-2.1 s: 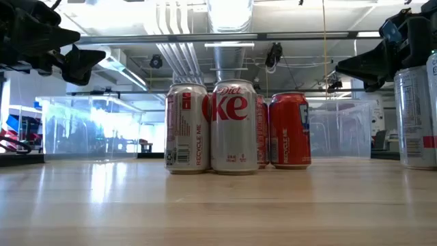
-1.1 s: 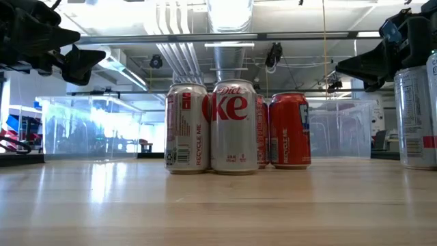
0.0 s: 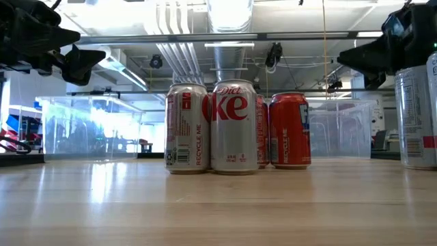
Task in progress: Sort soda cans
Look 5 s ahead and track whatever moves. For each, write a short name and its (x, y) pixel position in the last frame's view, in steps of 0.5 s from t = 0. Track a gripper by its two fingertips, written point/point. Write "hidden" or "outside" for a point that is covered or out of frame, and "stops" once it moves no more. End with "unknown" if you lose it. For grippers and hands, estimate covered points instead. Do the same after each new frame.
clear plastic bin: (325, 128) (325, 128) (325, 128) (325, 128) (325, 128) (325, 128) (324, 127) (318, 122) (282, 102) (240, 110) (236, 114)
robot's left gripper: (102, 56)/(80, 41) (102, 56)/(80, 41) (102, 56)/(80, 41) (102, 56)/(80, 41) (104, 22)/(85, 3) (101, 6)/outside (105, 46)/(107, 29) (112, 61)/(115, 45) (118, 72)/(122, 58) (119, 69)/(123, 53) (122, 77)/(126, 60)
robot's right gripper: (339, 64)/(338, 66) (335, 36)/(334, 42) (312, 3)/(315, 16) (265, 3)/(275, 16) (253, 48)/(271, 56) (262, 97)/(280, 99) (269, 122)/(282, 121) (277, 115)/(277, 115) (261, 84)/(261, 84) (233, 100)/(233, 100) (231, 101)/(231, 101)

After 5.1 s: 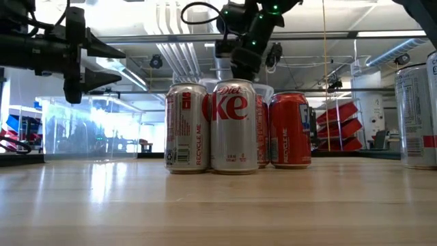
clear plastic bin: (91, 128) (91, 128) (91, 128) (91, 128) (91, 128) (91, 128) (91, 128) (91, 127) (90, 127) (107, 127) (136, 128)
clear plastic bin: (236, 115) (236, 114) (236, 113) (235, 117) (233, 123) stops
robot's left gripper: (122, 76)/(126, 59) (124, 76)/(127, 58) (124, 63)/(128, 51) (102, 55)/(104, 46) (88, 52)/(86, 43) (72, 69)/(69, 63) (81, 75)/(75, 74) (84, 96)/(73, 95) (74, 106)/(74, 106) (101, 94)/(101, 94) (127, 108)/(127, 108)
robot's right gripper: (230, 101)/(230, 101) (231, 99)/(231, 99) (230, 98)/(230, 98) (227, 111)/(227, 111) (225, 117)/(226, 117) (219, 80)/(220, 82) (208, 25)/(210, 32) (240, 11)/(240, 21) (248, 2)/(248, 9) outside outside/(269, 1)

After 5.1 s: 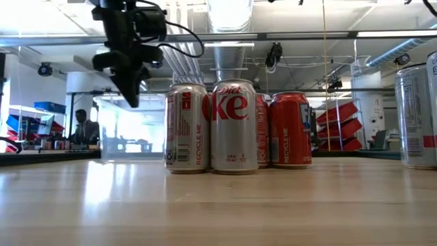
robot's left gripper: (133, 107)/(132, 107) (137, 106)/(137, 106) (137, 104)/(136, 104) (137, 105)/(137, 105) (139, 105)/(139, 105) (139, 106)/(136, 106) (141, 94)/(135, 92) (148, 37)/(143, 24) outside outside outside
robot's right gripper: outside/(270, 2) (274, 0)/(276, 7) (278, 17)/(280, 22) (274, 17)/(277, 23) (274, 17)/(277, 23) (273, 17)/(277, 22) (272, 17)/(276, 22) (271, 3)/(281, 11) outside outside outside

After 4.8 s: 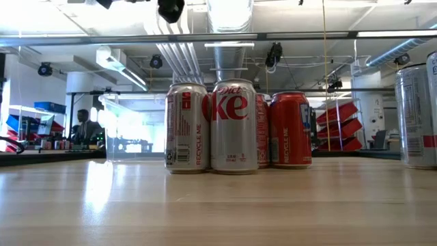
clear plastic bin: hidden hidden (426, 61) (391, 70) (354, 34) (287, 3) (312, 11) (307, 31) (310, 74) (312, 106) (312, 120)
robot's right gripper: outside outside outside outside outside outside outside (308, 2)/(308, 2) (325, 64)/(325, 64) (312, 98)/(312, 98) (315, 110)/(315, 110)

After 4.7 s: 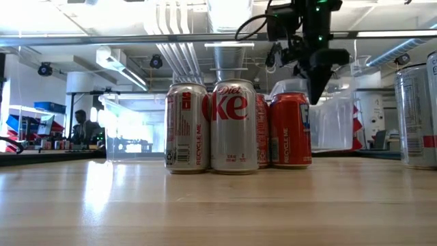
clear plastic bin: (312, 115) (311, 123) (307, 124) stops
robot's right gripper: (314, 105)/(314, 105) (316, 114)/(316, 114) (311, 115)/(311, 115) (311, 113)/(307, 112) (332, 107)/(328, 108) (335, 110)/(334, 110) stops

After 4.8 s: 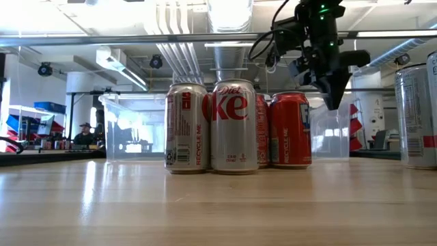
robot's right gripper: (336, 110)/(334, 110) (336, 110)/(334, 110) (337, 110)/(334, 110) (336, 110)/(334, 110) (336, 110)/(333, 110) (329, 87)/(323, 89) (337, 40)/(336, 54) outside/(409, 27) outside/(432, 39) outside/(433, 62) outside/(432, 51)

